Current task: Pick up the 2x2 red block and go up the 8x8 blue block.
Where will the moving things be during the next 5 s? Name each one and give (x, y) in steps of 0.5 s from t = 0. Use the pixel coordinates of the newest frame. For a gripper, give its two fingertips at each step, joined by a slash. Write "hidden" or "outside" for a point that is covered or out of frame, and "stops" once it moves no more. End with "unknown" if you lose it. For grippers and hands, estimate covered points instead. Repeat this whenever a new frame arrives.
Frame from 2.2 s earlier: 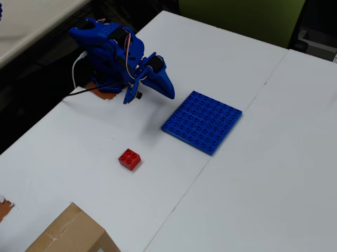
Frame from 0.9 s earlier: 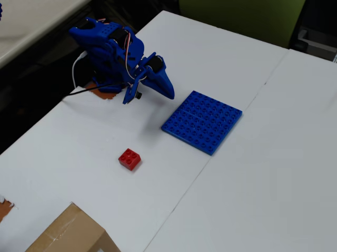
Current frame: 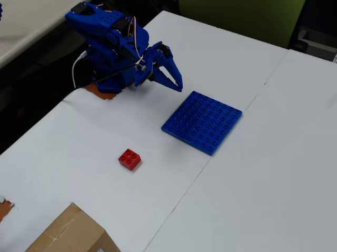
red 2x2 block: (130, 159) (130, 159) (130, 159) (130, 159) (130, 159) (130, 159) (129, 159) (129, 160) (129, 159) (131, 156) (141, 128)
gripper: (182, 92)/(182, 92) (174, 90)/(176, 89) (153, 116)/(154, 115) (136, 134)/(138, 131) (124, 151)/(130, 144) (125, 159)/(138, 146) (124, 164)/(138, 150) (123, 168)/(137, 153) (124, 168)/(134, 158) (127, 163)/(135, 153) (140, 134)/(145, 124)

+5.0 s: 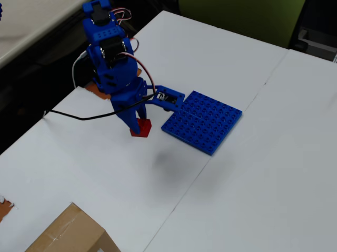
red 2x2 block: (141, 128) (161, 113) (181, 98) (194, 88) (197, 87) (199, 86) stops
gripper: (140, 134)/(145, 124) (170, 108)/(168, 100) (192, 89)/(185, 84) (204, 91)/(193, 88) (209, 89)/(198, 86) (206, 86)/(195, 83) (207, 85)/(196, 81) (207, 87)/(196, 83) stops

